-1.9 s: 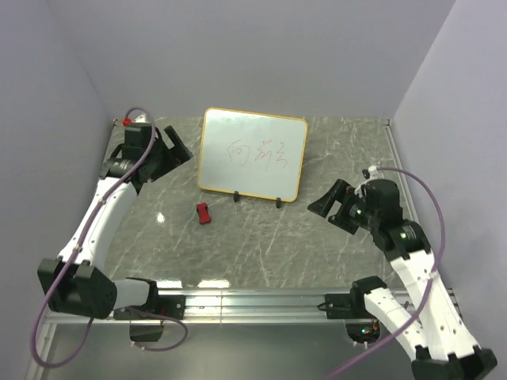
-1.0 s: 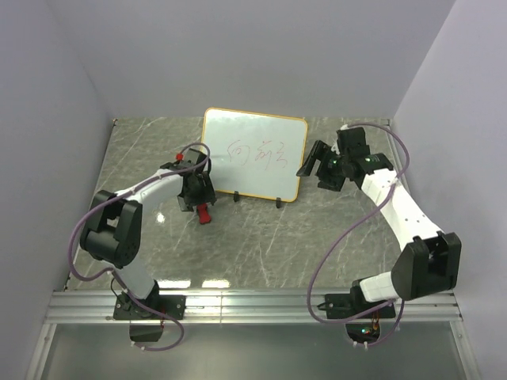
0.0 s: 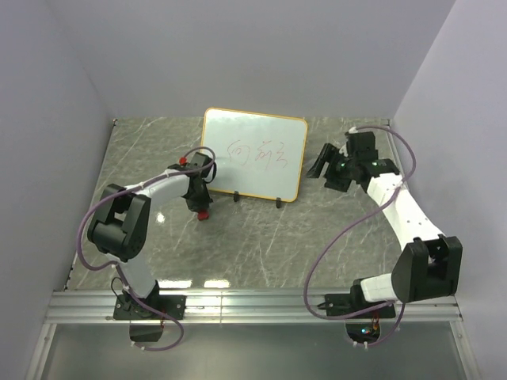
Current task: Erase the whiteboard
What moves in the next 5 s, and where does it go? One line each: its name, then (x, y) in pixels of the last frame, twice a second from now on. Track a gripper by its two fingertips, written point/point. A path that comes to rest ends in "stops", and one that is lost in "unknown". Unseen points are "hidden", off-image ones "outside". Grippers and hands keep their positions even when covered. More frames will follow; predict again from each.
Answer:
red eraser: (202, 210) (216, 169) (218, 187) (223, 179) (243, 167) (259, 164) (272, 164) (261, 169) (262, 169) (288, 171) (250, 153)
robot's left gripper: (203, 210)/(204, 210) (218, 169)/(219, 169) (219, 187)/(220, 187) (223, 180)/(224, 180) (244, 166)/(245, 166) (262, 165)/(263, 165) (279, 164)/(280, 164) (254, 172)/(255, 172) (267, 170)/(268, 170) (290, 174)/(291, 174) (249, 152)/(250, 152)
robot's right gripper: (308, 174)/(325, 183) (309, 124)/(321, 135) (299, 119)/(310, 129) (284, 135)/(294, 142) (293, 127)/(298, 131) (291, 130)/(291, 130) (294, 137)/(295, 137) stops

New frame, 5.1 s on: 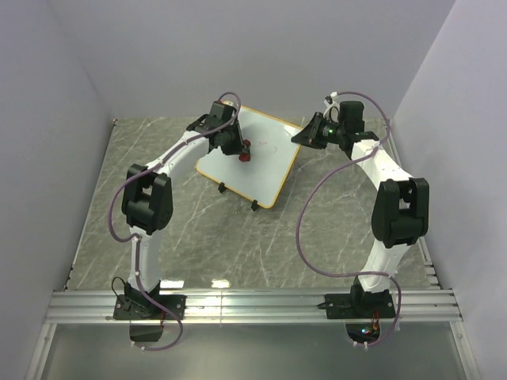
red eraser: (245, 150) (269, 153) (266, 149) (252, 141) (272, 148) (239, 163) (265, 166) (228, 169) (224, 159) (237, 152) (225, 153)
robot's left gripper: (246, 152)/(247, 152) (271, 154)/(271, 154) (266, 150)/(267, 150) (253, 142)/(254, 142) (277, 148)/(277, 148) (239, 167)/(239, 167) (268, 168)/(269, 168) (230, 171)/(230, 171) (225, 161)/(226, 161) (246, 154)/(247, 154) (219, 156)/(219, 156)
robot's right gripper: (293, 141)/(294, 141) (293, 141)/(294, 142) (292, 142)/(293, 142) (292, 142)/(293, 143) (292, 143)/(293, 144) (291, 143)/(292, 144) (291, 143)/(293, 144) (288, 145)/(290, 146) (287, 147)/(289, 148) stops

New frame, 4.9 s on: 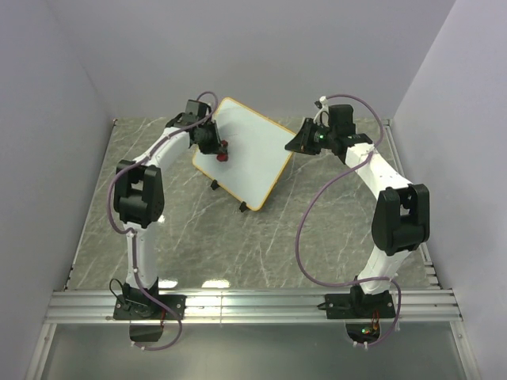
red eraser: (223, 150) (231, 160) (213, 156) (229, 142) (230, 139) (218, 139) (257, 134) (222, 143) (244, 158) (248, 160) (223, 168)
robot's left gripper: (225, 152)/(225, 152) (234, 162)/(234, 162) (230, 159)/(231, 158) (223, 146)/(224, 145) (255, 143)/(256, 143) (220, 140)/(221, 140) (258, 136)/(259, 136) (224, 144)/(225, 144) (251, 166)/(252, 166) (249, 161)/(250, 161) (229, 158)/(230, 158)
robot's right gripper: (286, 149)/(288, 149) (286, 149)/(288, 150) (286, 149)/(288, 150) (286, 151)/(288, 152) (287, 153)/(289, 153) (286, 153)/(287, 153) (287, 155)/(288, 156) (286, 155)/(288, 156) (288, 157)/(290, 158) (288, 161)/(291, 162) (286, 174)/(302, 178)

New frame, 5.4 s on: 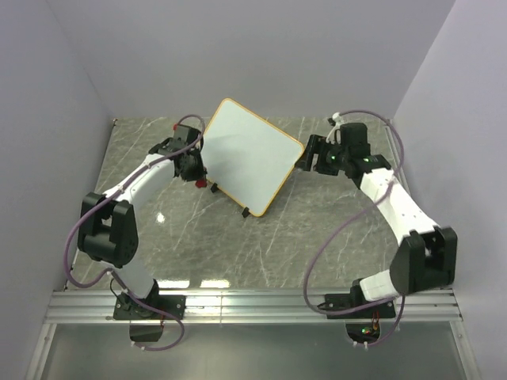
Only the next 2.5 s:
red eraser: (200, 177) (199, 219) (212, 220) stops
robot's left gripper: (202, 179)/(203, 178) (188, 223)/(202, 218) (188, 229)/(213, 222) (186, 213)/(211, 201) (175, 201)/(203, 193) (172, 204)/(201, 199)
robot's right gripper: (297, 164)/(314, 167) (308, 173)/(328, 177) (311, 183)/(329, 189) (320, 192)/(337, 198) (325, 199)/(342, 206) (316, 215)/(330, 224)

